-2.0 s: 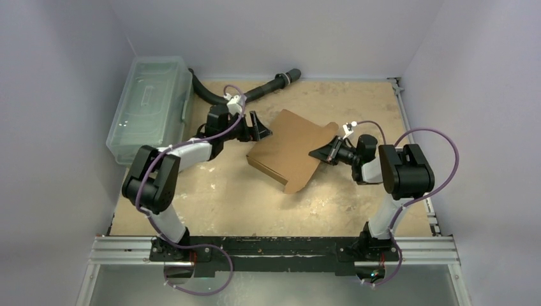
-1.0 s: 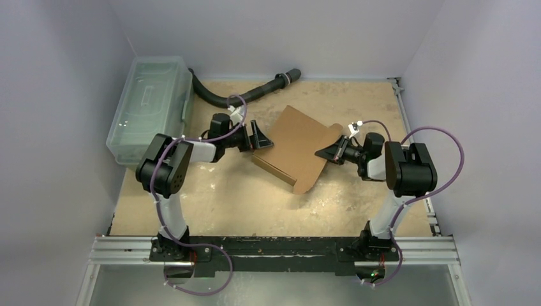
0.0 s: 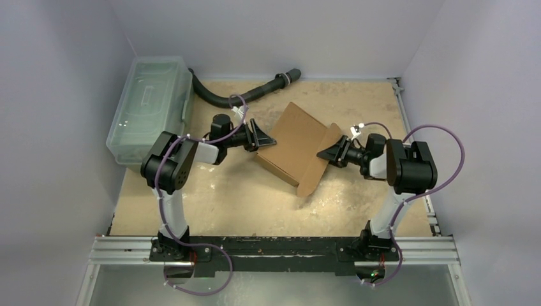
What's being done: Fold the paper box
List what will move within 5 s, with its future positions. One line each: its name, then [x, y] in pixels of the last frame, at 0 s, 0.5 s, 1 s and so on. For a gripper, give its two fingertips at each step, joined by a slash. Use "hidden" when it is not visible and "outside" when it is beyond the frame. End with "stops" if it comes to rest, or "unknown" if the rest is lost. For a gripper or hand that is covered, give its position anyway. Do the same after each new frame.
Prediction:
brown cardboard box: [298, 147] [290, 134] [282, 124] [284, 114] [297, 128] [304, 153] [303, 165] [303, 171] stops
robot's left gripper: [271, 145]/[276, 142] [264, 129]/[271, 129] [254, 109]/[264, 112] [261, 106]/[273, 115] [286, 124]/[295, 138] [302, 159]/[305, 171] [301, 174]/[304, 187] [301, 185]/[309, 209] [284, 162]/[299, 177] [264, 150]/[264, 150] [269, 167]/[270, 167]
robot's right gripper: [318, 153]/[321, 157] [331, 145]/[337, 148] [338, 142]/[342, 142] [336, 144]/[338, 144] [336, 145]/[338, 146] [347, 143]/[349, 144] [353, 140]/[356, 141] [356, 139]/[358, 139] [359, 142]/[359, 142] [338, 184]/[338, 184] [336, 185]/[336, 185]

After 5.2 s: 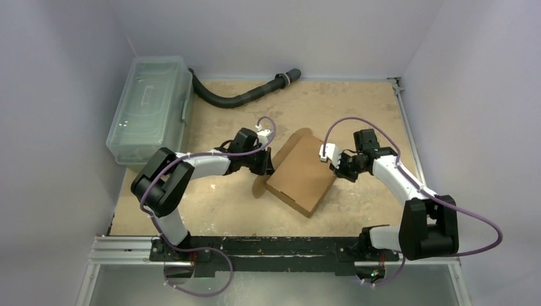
brown cardboard box: [300, 172] [312, 165] [313, 165] [313, 164] [314, 164] [320, 177] [318, 181] [313, 168] [309, 160] [309, 159] [308, 156]
robot's left gripper: [275, 173]/[276, 173] [297, 183]/[298, 183] [251, 155]/[266, 155] [264, 140]/[277, 140] [270, 139]/[273, 139] [268, 160]/[268, 160] [264, 171]/[265, 171] [263, 172]/[264, 172] [262, 172]/[265, 171] [261, 165]/[262, 165] [266, 155]/[267, 155]
robot's right gripper: [337, 176]/[337, 176] [328, 139]/[328, 138] [309, 153]/[313, 141] [306, 157]/[312, 146] [307, 157]/[313, 146] [310, 156]/[321, 136] [290, 183]/[294, 158] [295, 172]/[302, 152] [290, 174]/[300, 152] [285, 167]/[296, 146] [283, 167]/[293, 147]

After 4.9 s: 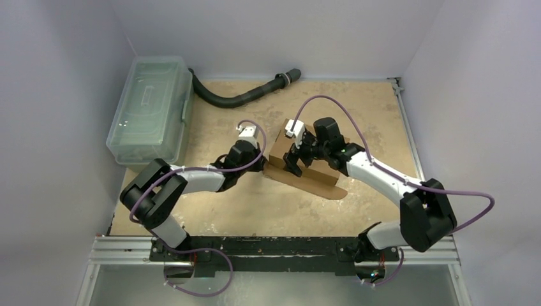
robot's right gripper: [283, 168]/[294, 147] [287, 162]/[298, 142] [287, 161]/[299, 141] [288, 160]/[300, 141] [289, 158]/[302, 139] [294, 142]/[309, 128] [287, 161]/[295, 144] [291, 157]/[297, 146] stops

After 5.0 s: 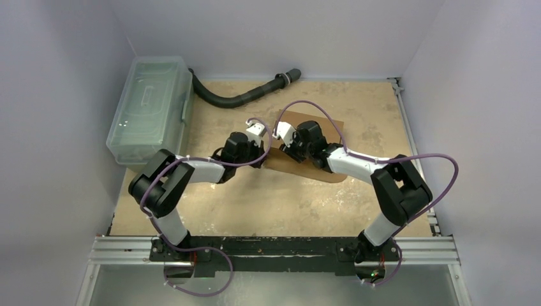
brown cardboard box: [306, 146] [309, 145] [309, 145] [309, 145] [308, 145] [308, 145] [308, 145] [308, 145] [297, 151] [290, 158] [290, 159]
robot's left gripper: [267, 156]/[268, 156] [270, 154]/[271, 154] [270, 151]/[271, 152] [271, 149]/[272, 149] [269, 145]/[273, 145] [255, 129]/[271, 131] [261, 132]/[262, 132] [269, 144]/[270, 144] [261, 166]/[262, 166] [251, 174]/[254, 175] [236, 127]/[257, 130]
robot's right gripper: [290, 153]/[295, 144] [291, 153]/[296, 144] [291, 153]/[297, 144] [291, 153]/[296, 144] [289, 157]/[296, 143] [304, 144]/[319, 124] [352, 135]/[353, 135] [346, 144]/[347, 144] [326, 138]/[326, 137] [329, 132]/[338, 126] [331, 153]/[345, 151]

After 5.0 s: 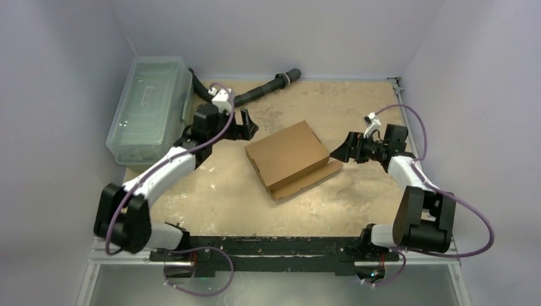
robot's left gripper: [237, 125]/[258, 128] [251, 126]/[268, 132] [254, 132]/[270, 137] [252, 135]/[268, 139] [249, 136]/[266, 139] [249, 135]/[267, 138] [264, 128]/[282, 138] [300, 145]/[313, 163] [302, 150]/[312, 165] [303, 151]/[310, 162] [302, 149]/[310, 159]
robot's right gripper: [331, 154]/[344, 154] [333, 162]/[343, 171] [334, 163]/[339, 169] [338, 162]/[340, 163] [339, 158]/[339, 158] [336, 154]/[336, 154] stops

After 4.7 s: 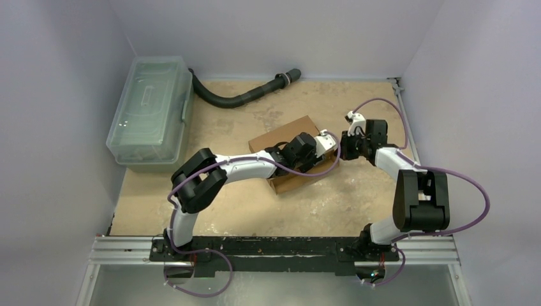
robot's right gripper: [334, 153]/[334, 153] [334, 155]/[335, 155] [333, 155]/[333, 155] [332, 155]/[332, 155] [332, 155]/[332, 155] [332, 155]/[332, 155] [333, 153]/[333, 153] [332, 148]/[333, 148] [333, 143]/[340, 140] [340, 175]/[340, 174] [333, 172]/[333, 172]

